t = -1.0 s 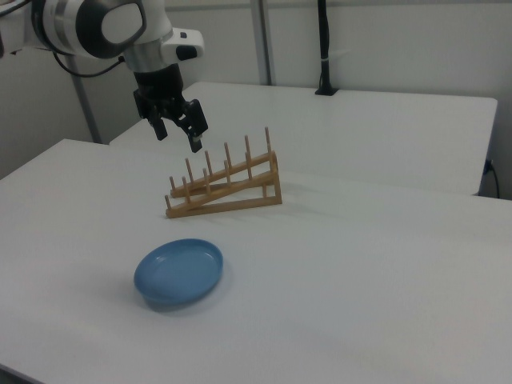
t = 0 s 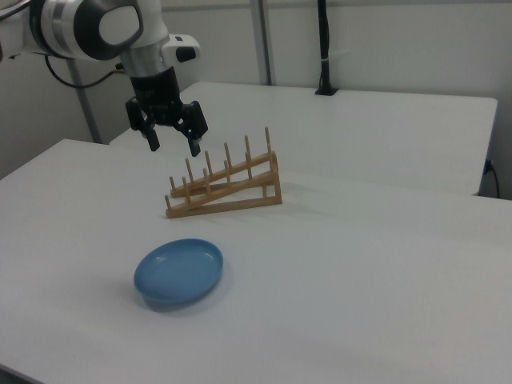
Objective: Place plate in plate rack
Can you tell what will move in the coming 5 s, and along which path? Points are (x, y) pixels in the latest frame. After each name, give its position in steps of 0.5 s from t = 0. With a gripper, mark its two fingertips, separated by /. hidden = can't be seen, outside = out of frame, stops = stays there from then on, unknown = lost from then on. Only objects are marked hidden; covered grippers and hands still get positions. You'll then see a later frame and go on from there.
blue plate: (178, 272) (178, 272) (178, 272) (179, 271) (186, 263) (202, 236) (227, 192) (235, 164) (239, 140) (242, 116) (239, 117)
gripper: (196, 154)/(159, 149) (222, 213)/(184, 214) (246, 252)/(209, 252) (248, 268)/(219, 266) (232, 266)/(229, 266) (238, 256)/(235, 256) (263, 188)/(261, 188) (269, 120)/(267, 121) (241, 104)/(240, 104) (244, 109)/(243, 109) (241, 113)/(240, 114)

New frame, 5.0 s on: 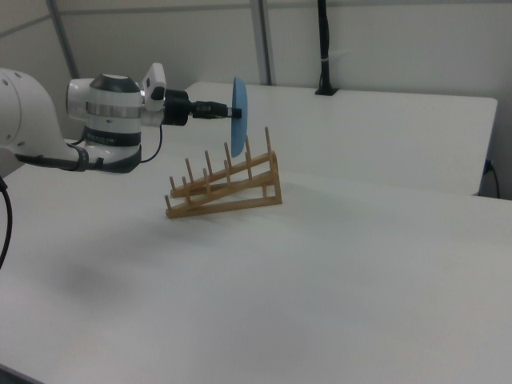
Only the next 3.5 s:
blue plate: (239, 117) (240, 128) (240, 140) (240, 146) stops
gripper: (241, 113)/(240, 114) (240, 120)/(239, 121) (239, 127)/(237, 128) (240, 122)/(230, 123) (225, 112)/(215, 102) (181, 134)/(172, 121) (167, 145)/(145, 132) (185, 143)/(150, 137)

